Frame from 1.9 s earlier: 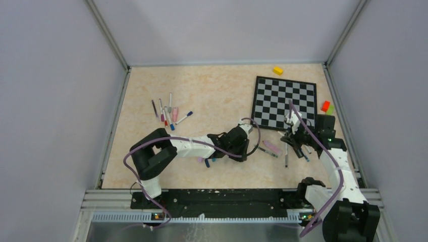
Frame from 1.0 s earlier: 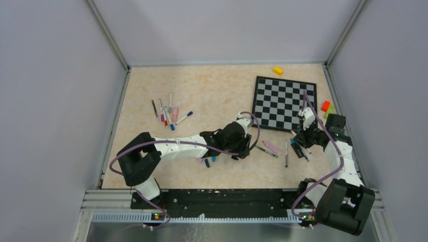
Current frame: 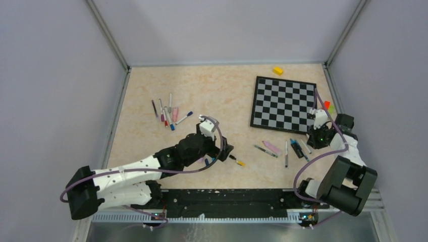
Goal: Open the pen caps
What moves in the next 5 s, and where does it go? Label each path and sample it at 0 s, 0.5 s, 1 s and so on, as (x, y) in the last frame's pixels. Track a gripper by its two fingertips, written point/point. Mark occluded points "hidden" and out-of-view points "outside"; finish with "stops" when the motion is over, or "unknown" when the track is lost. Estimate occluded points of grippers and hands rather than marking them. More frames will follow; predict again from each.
short white marker: (183, 119) (183, 119) (183, 119) (183, 119) (183, 119) (183, 119) (183, 119) (183, 119) (183, 120) (185, 120) (205, 123)
small dark blue cap: (190, 114) (190, 114) (190, 114) (190, 114) hidden hidden (190, 114) (190, 114) hidden hidden (213, 112)
robot's left gripper: (217, 137)/(233, 146) (208, 136)/(224, 144) (205, 137)/(222, 146) (200, 137)/(217, 145) (184, 126)/(202, 129) (183, 110)/(199, 115) (181, 109)/(190, 112) (185, 113)/(190, 115) (187, 116)/(189, 117) (190, 115)/(190, 115) (202, 105)/(202, 105)
robot's right gripper: (309, 143)/(309, 142) (307, 145)/(310, 144) (307, 144)/(310, 143) (303, 137)/(307, 136) (292, 133)/(295, 130) (289, 134)/(293, 131) (289, 134)/(293, 131) (290, 134)/(293, 131) (290, 134)/(293, 131) (289, 134)/(293, 131) (282, 138)/(285, 133)

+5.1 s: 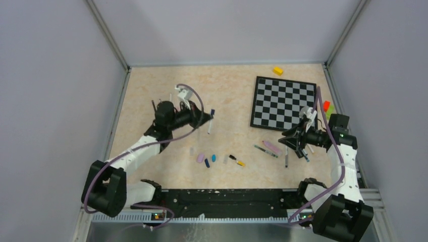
short white marker: (211, 124) (243, 142) (257, 138) (262, 136) (264, 138) (265, 138) (264, 137) (262, 136) (262, 138) (263, 138) (252, 132)
small dark blue cap: (213, 112) (243, 129) (255, 125) (261, 124) (263, 127) (263, 128) (262, 127) (260, 125) (234, 94) (213, 115) hidden
robot's left gripper: (213, 116)/(213, 116) (244, 133)/(244, 133) (259, 128)/(259, 128) (265, 130)/(265, 130) (252, 126)/(262, 136) (257, 124)/(266, 133) (264, 128)/(268, 131) (264, 127)/(264, 127) (235, 86)/(235, 86) (212, 110)/(212, 110) (201, 131)/(201, 131)
robot's right gripper: (279, 139)/(281, 134) (265, 146)/(265, 140) (261, 147)/(261, 140) (258, 143)/(258, 141) (259, 143)/(259, 143) (259, 145)/(259, 145) (259, 145)/(259, 145) (259, 144)/(259, 143) (256, 145)/(256, 144) (259, 146)/(259, 145) (260, 137)/(260, 137)

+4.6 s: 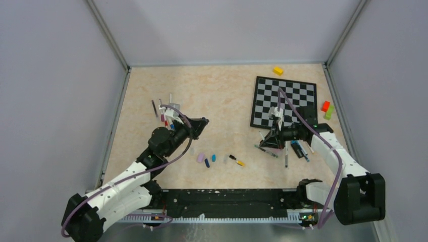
short white marker: (263, 138) (248, 129) (232, 120) (222, 119) (218, 120) stops
small dark blue cap: (207, 120) hidden hidden hidden (193, 124) stops
robot's left gripper: (207, 119)/(207, 119) (200, 133)/(200, 133) (194, 129)/(194, 129) (192, 122)/(192, 122) (192, 123)/(193, 123) (191, 124)/(193, 123) (187, 125)/(192, 124) (178, 118)/(191, 116) (169, 120)/(182, 116) (167, 121)/(175, 119) (169, 122)/(173, 121)
robot's right gripper: (259, 144)/(260, 143) (257, 135)/(257, 135) (231, 127)/(232, 126) (213, 121)/(214, 121) (215, 124)/(216, 123) (215, 122)/(218, 121) (215, 121)/(219, 120) (224, 120)/(232, 111) (242, 136)/(245, 124) stops

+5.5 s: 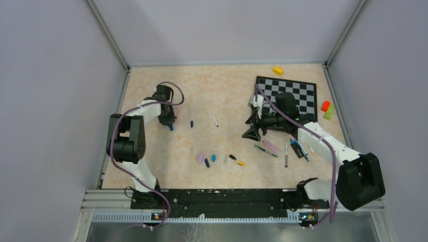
long white marker with blue label: hidden hidden (181, 112) (220, 129) (243, 143) (252, 152) (252, 152) (248, 144) (244, 136) stops
blue marker cap: (171, 127) (174, 125) (182, 126) (215, 144) (234, 156) (241, 162) (241, 158) (237, 145) (233, 132) stops
robot's left gripper: (170, 124)/(172, 124) (169, 123)/(171, 122) (183, 121)/(184, 121) (222, 142)/(222, 143) (239, 152)/(239, 152) (246, 160)/(247, 160) (246, 157)/(248, 159) (220, 133)/(229, 141) (224, 129)/(231, 132) (235, 127)/(239, 128) (237, 127)/(238, 127)
robot's right gripper: (242, 135)/(245, 123) (242, 136)/(245, 123) (244, 144)/(243, 131) (253, 157)/(248, 141) (258, 158)/(252, 145) (255, 154)/(251, 149) (254, 153)/(253, 152) (250, 142)/(250, 140) (245, 141)/(245, 139) stops

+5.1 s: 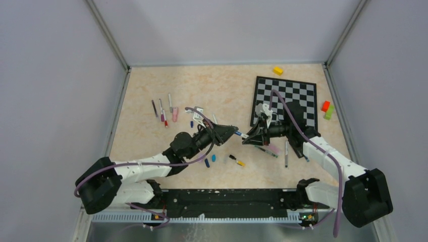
long white marker with blue label: (245, 136) (245, 136) (241, 134) (243, 132) (245, 129) (245, 128) (245, 128) (245, 128) (245, 126) (245, 124) (237, 120)
blue marker cap: (235, 131) (234, 131) (231, 130) hidden hidden hidden hidden hidden hidden (197, 127) hidden
robot's left gripper: (236, 126)/(237, 126) (234, 125)/(235, 125) (229, 123)/(230, 123) (193, 100)/(194, 100) (194, 119)/(195, 118) (197, 122)/(199, 122) (196, 125)/(198, 124) (195, 126)/(197, 125) (195, 126)/(199, 126) (189, 117)/(200, 117) (183, 130)/(199, 131)
robot's right gripper: (242, 141)/(242, 139) (241, 140)/(241, 138) (238, 138)/(238, 136) (243, 143)/(243, 142) (248, 136)/(248, 134) (248, 135)/(249, 134) (248, 135)/(249, 134) (248, 135)/(249, 134) (249, 135)/(249, 133) (247, 133)/(248, 132) (232, 122)/(233, 121)

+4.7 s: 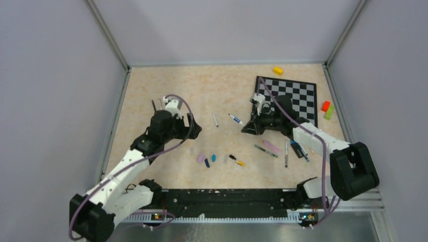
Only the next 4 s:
long white marker with blue label: (239, 121) (235, 119) (232, 117) (229, 116) stops
robot's left gripper: (185, 127)/(201, 128) (180, 128)/(196, 129) (178, 129)/(194, 129) (177, 131)/(193, 130) (180, 133)/(195, 133) (182, 129)/(198, 129) (174, 118)/(191, 118) (171, 112)/(185, 111) (172, 117)/(182, 118)
robot's right gripper: (242, 130)/(242, 129) (229, 120)/(231, 120) (227, 120)/(229, 120) (226, 120)/(229, 119) (225, 120)/(229, 119) (229, 117)/(234, 114) (252, 118)/(256, 112) (254, 121)/(257, 116) (254, 122)/(257, 116)

